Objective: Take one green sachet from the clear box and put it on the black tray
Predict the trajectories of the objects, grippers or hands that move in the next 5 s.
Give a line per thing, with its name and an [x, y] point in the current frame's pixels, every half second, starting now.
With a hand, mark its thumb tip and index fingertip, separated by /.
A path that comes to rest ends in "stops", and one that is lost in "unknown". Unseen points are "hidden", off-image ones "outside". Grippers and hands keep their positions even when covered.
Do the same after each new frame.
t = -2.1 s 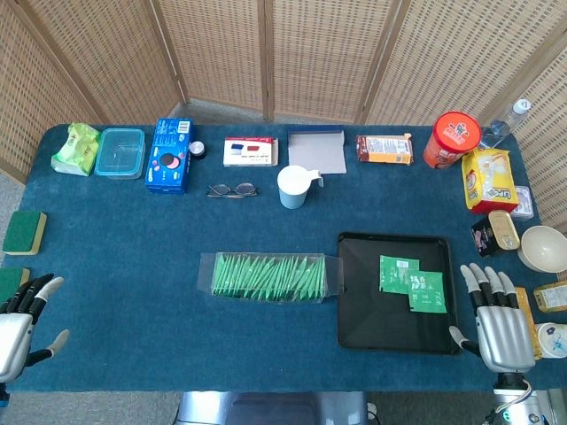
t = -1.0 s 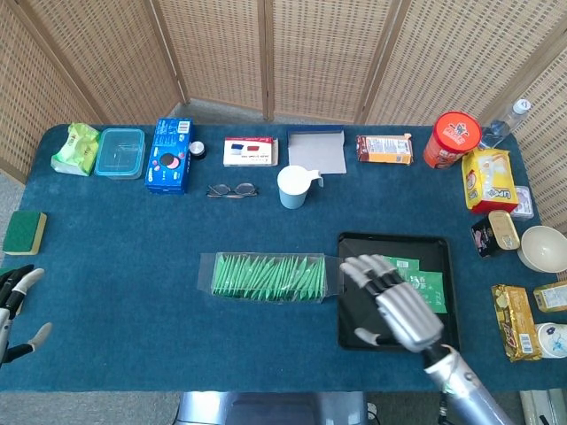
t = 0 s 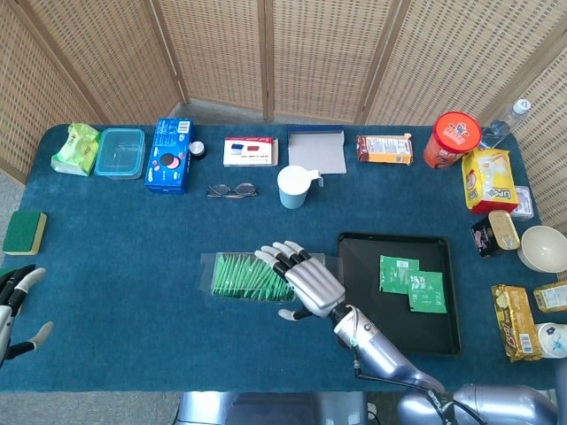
clear plastic sachet box: [269, 277] [268, 275] [268, 274] [269, 275] [269, 273] [269, 272] [269, 271] [269, 267] [274, 261] stops
green sachet: [260, 277] [260, 275] [259, 273] [260, 277] [260, 276] [260, 275] [260, 275] [261, 274] [266, 268] stops
right robot hand: [279, 313]/[256, 253] [275, 293]/[254, 234] [281, 274]/[264, 213] [284, 261]/[272, 214] [286, 244]/[282, 232] [290, 243]/[288, 238] [290, 243]/[288, 238] [290, 236]/[283, 222] [292, 226]/[285, 189] [296, 228]/[294, 223] [297, 228]/[295, 223]

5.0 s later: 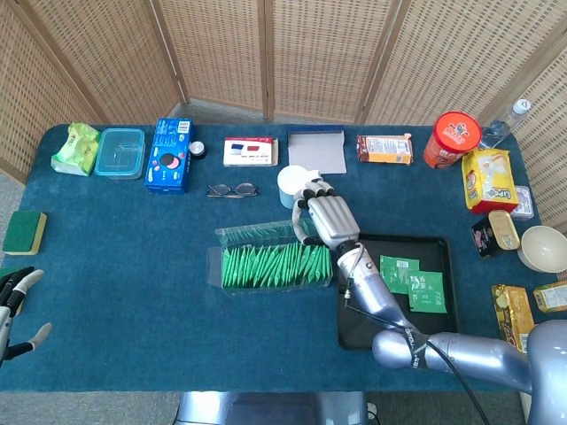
clear plastic sachet box: [275, 260] [275, 261] [276, 259] [278, 252] [278, 243] stops
left robot hand: [50, 324]/[43, 271] [50, 324]/[43, 271] [50, 324]/[43, 271] [51, 323]/[44, 270] [50, 322]/[43, 269] [48, 318]/[40, 264] [50, 317]/[42, 263] [49, 316]/[42, 263] [46, 317]/[39, 263] [42, 320]/[35, 266] [38, 322]/[31, 268]
right robot hand: [297, 228]/[295, 223] [296, 231]/[295, 227] [296, 228]/[294, 214] [298, 218]/[298, 181] [301, 225]/[305, 186] [291, 257]/[282, 232] [289, 266]/[279, 245] [286, 266]/[276, 244] [278, 270]/[267, 248] [271, 269]/[259, 249] [265, 270]/[252, 251]

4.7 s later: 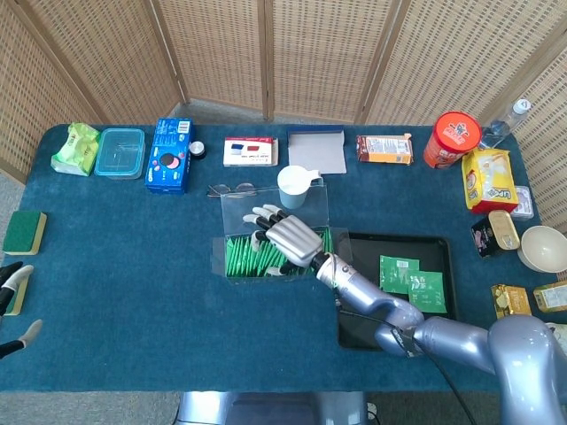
green sachet: [269, 256] [269, 256] [269, 256] [269, 256] [268, 256] [264, 255] [261, 254] [261, 253] [280, 246] [322, 240] [381, 245]
right robot hand: [268, 270]/[254, 250] [263, 271]/[250, 251] [266, 270]/[253, 251] [276, 266]/[263, 248] [274, 264]/[262, 247] [268, 255]/[258, 243] [267, 248]/[261, 242] [268, 247]/[264, 242] [290, 239]/[286, 234] [333, 235]/[329, 229] [388, 243]/[385, 238]

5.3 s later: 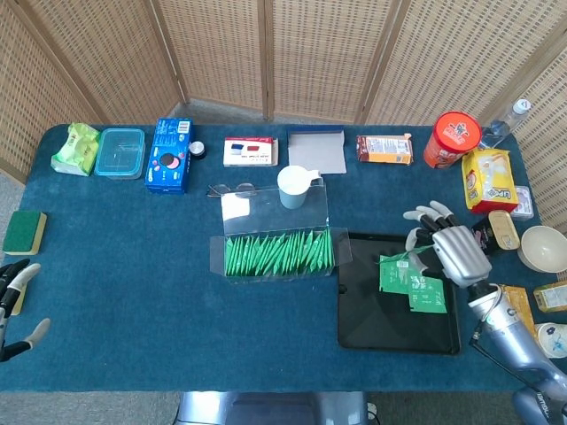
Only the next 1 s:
green sachet: [405, 255] [386, 269] [386, 269]
left robot hand: [49, 320]/[39, 266] [48, 325]/[39, 270] [45, 338]/[37, 285]
right robot hand: [411, 253]/[408, 248] [426, 257]/[419, 217] [462, 278]/[459, 238]

